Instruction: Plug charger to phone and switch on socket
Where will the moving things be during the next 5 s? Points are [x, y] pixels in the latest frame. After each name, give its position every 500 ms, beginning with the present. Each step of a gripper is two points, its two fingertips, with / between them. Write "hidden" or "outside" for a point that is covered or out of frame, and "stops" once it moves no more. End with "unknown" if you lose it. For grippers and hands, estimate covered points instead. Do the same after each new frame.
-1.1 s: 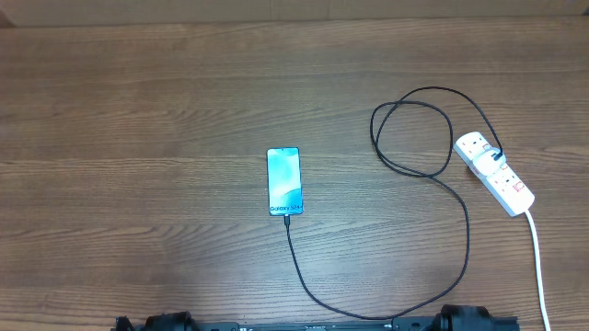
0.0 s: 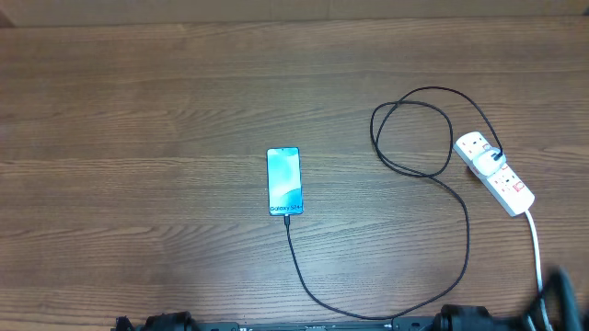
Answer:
robot's left gripper: outside/[119, 324] outside/[119, 324] outside/[119, 324] outside/[119, 324] outside/[119, 324] outside/[119, 324] outside/[119, 324] outside/[112, 320] [89, 251]/[137, 223] [132, 212]/[175, 195] [132, 200]/[179, 189]
robot's right gripper: [564, 270]/outside [492, 176]/[503, 197] [491, 169]/[518, 178] [459, 172]/[502, 176] [433, 182]/[480, 185] stops

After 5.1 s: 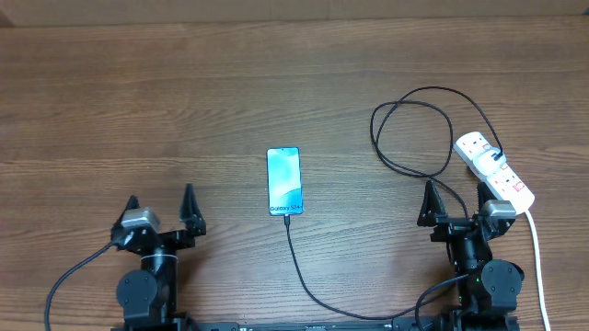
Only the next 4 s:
robot's left gripper: [137, 198]/[186, 189] [153, 194]/[203, 194] stops

